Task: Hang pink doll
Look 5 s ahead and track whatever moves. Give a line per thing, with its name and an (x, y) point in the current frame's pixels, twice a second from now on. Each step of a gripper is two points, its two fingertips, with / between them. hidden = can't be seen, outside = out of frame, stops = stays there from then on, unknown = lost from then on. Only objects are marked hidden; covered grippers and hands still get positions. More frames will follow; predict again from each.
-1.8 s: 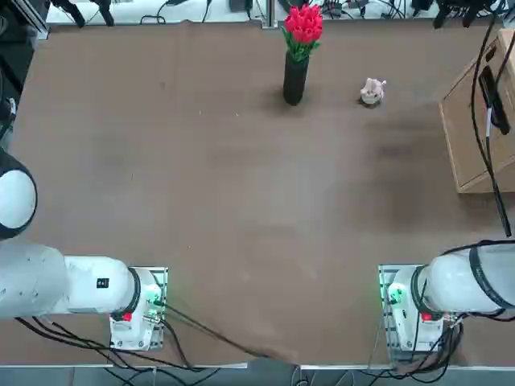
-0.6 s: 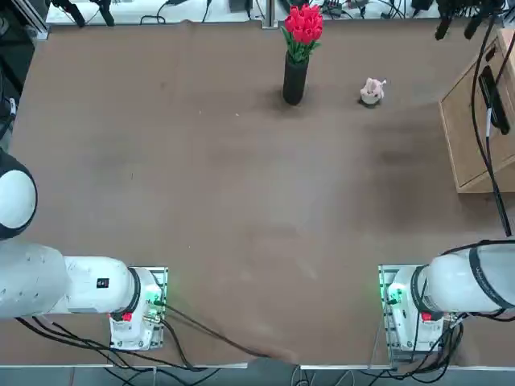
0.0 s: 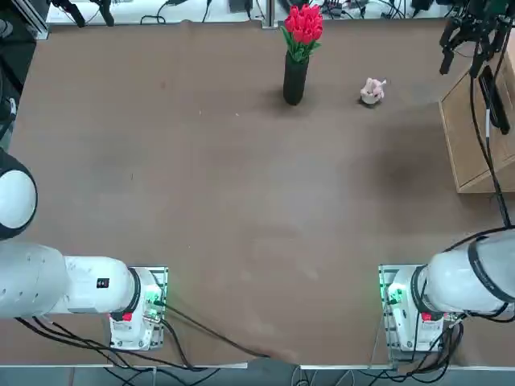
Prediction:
pink plush doll: (372, 92) (372, 92) (372, 92) (372, 92) (372, 92) (372, 92) (372, 92) (373, 93) (375, 94) (387, 87) (425, 72)
right gripper: (443, 73)/(472, 76) (424, 71)/(449, 83) (399, 63)/(413, 83) (373, 62)/(377, 83) (363, 75)/(366, 96) (362, 83)/(364, 102) (367, 85)/(367, 102) (369, 88)/(367, 101) (369, 90)/(367, 100) (382, 83)/(379, 94) (418, 67)/(416, 78)

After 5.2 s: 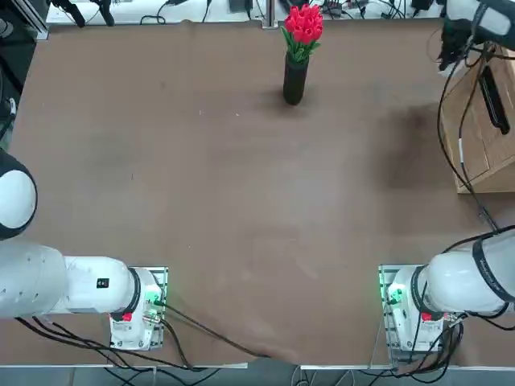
pink plush doll: (451, 64) (462, 62) (464, 63) (464, 65) (465, 65) (465, 64) (465, 64) (465, 64) (466, 66) (464, 68) (462, 71)
right gripper: (442, 59)/(441, 70) (451, 58)/(453, 69) (454, 59)/(456, 70) (453, 61)/(456, 73) (453, 62)/(456, 73) (453, 61)/(456, 73) (454, 61)/(457, 72) (454, 62)/(458, 73) (455, 63)/(458, 75) (454, 58)/(461, 75) (452, 50)/(464, 76)

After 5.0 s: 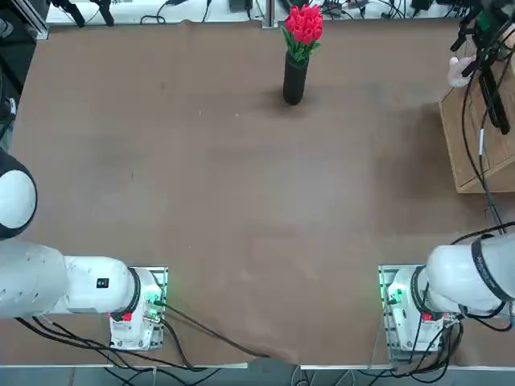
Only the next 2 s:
right gripper: (452, 50)/(464, 76) (449, 36)/(467, 52) (445, 23)/(469, 28) (443, 27)/(470, 27) (441, 35)/(470, 31)

